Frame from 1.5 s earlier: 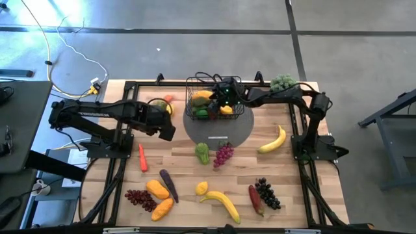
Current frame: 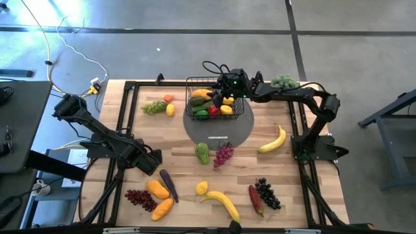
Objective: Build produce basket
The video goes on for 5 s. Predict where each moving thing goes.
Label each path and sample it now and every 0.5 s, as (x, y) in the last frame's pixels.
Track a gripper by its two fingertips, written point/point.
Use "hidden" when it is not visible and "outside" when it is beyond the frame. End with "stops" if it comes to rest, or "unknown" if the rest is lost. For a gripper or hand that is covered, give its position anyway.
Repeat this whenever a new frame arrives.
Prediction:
orange carrot: hidden hidden hidden hidden (152, 147) (164, 131) (173, 106) (181, 80) (189, 70) (202, 82) (206, 92)
robot's left gripper: (139, 164)/(150, 162) (137, 164)/(147, 162) (142, 165)/(148, 164) (147, 161)/(149, 161) (155, 154)/(157, 154) (166, 139)/(168, 139) (173, 116)/(175, 116) (179, 90)/(181, 91) (188, 78)/(190, 79) (198, 89)/(199, 90) (201, 98)/(202, 100)
robot's right gripper: (207, 93)/(211, 87) (207, 93)/(211, 87) (207, 93)/(212, 87) (211, 87)/(216, 81) (212, 85)/(217, 79) (213, 84)/(218, 78) (213, 84)/(218, 78) (215, 78)/(222, 74) (219, 79)/(226, 77) (222, 85)/(230, 84) (225, 80)/(233, 80)

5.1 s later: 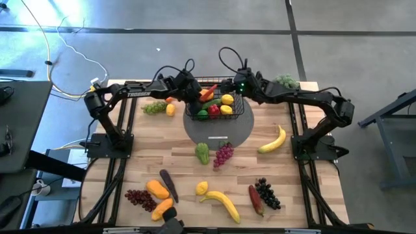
orange carrot: (207, 94) (207, 101) (207, 105) stops
robot's left gripper: (202, 100)/(203, 102) (201, 101)/(202, 104) (200, 100)/(202, 105) (200, 95)/(203, 101) (192, 99)/(194, 104) (187, 118)/(189, 123) (181, 126)/(184, 131) stops
robot's right gripper: (224, 81)/(233, 80) (224, 82)/(232, 81) (224, 82)/(232, 82) (224, 90)/(232, 88) (230, 117)/(238, 113) (243, 133)/(251, 129) (258, 137)/(267, 134) (264, 138)/(275, 138) (272, 138)/(282, 141) (273, 139)/(282, 143) (274, 142)/(283, 147)

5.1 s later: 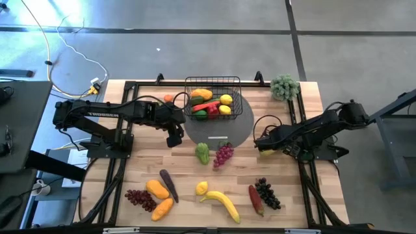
yellow banana: (274, 143) (270, 143) (259, 133) (249, 115) (240, 96) (231, 77) (225, 79) (220, 87) (218, 91) (218, 93) (225, 97)
robot's left gripper: (182, 123)/(183, 130) (181, 119)/(183, 126) (176, 105)/(179, 111) (174, 98)/(177, 104) stops
robot's right gripper: (274, 143)/(282, 147) (273, 144)/(276, 146) (256, 134)/(260, 135) (250, 116)/(253, 117) (239, 95)/(243, 95) (229, 74)/(232, 73) (215, 80)/(217, 79) (215, 88)/(217, 88) (216, 93)/(219, 93) stops

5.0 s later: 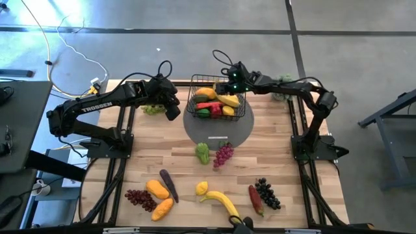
robot's left gripper: (175, 97)/(179, 102) (172, 98)/(175, 103) (162, 105)/(165, 111) (161, 122)/(162, 128) (164, 136)/(162, 142) (167, 147)/(164, 155) (173, 161)/(167, 169) (178, 175)/(171, 182) (179, 187)/(173, 194) stops
robot's right gripper: (215, 91)/(221, 90) (213, 89)/(219, 87) (206, 108)/(212, 105) (207, 117)/(213, 115) (215, 118)/(221, 114) (224, 117)/(229, 112) (227, 118)/(232, 113) stops

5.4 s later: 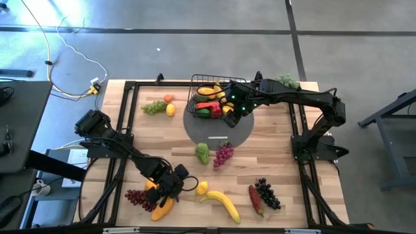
purple eggplant: (170, 185) (172, 181) (173, 178) (177, 164) (181, 142) (186, 114) (192, 84) (195, 89) (198, 93) (200, 97) (204, 103)
robot's left gripper: (178, 186)/(171, 192) (178, 182)/(173, 186) (177, 181)/(175, 182) (182, 174)/(182, 176) (190, 145)/(190, 147) (197, 109)/(197, 111) (199, 82)/(200, 84) (204, 88)/(205, 90) (206, 94)/(206, 95) stops
robot's right gripper: (228, 118)/(234, 113) (228, 118)/(233, 113) (228, 118)/(233, 113) (231, 113)/(236, 108) (230, 107)/(235, 101) (230, 97)/(236, 93) (233, 92)/(239, 88) stops

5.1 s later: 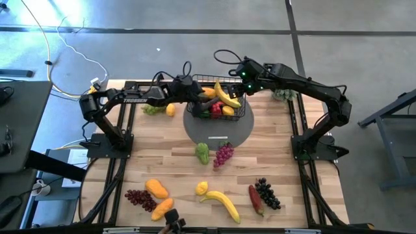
robot's left gripper: (205, 92)/(207, 97) (202, 84)/(204, 91) (188, 84)/(191, 90) (177, 99)/(180, 105) (171, 117)/(175, 122) (171, 121)/(175, 126) stops
robot's right gripper: (234, 91)/(242, 90) (232, 96)/(239, 94) (231, 105)/(237, 101) (229, 120)/(235, 114) (229, 146)/(233, 137) (227, 167)/(231, 157) (221, 185)/(226, 175) (218, 194)/(224, 185) (217, 198)/(224, 189) (220, 203)/(226, 194) (223, 203)/(225, 199)

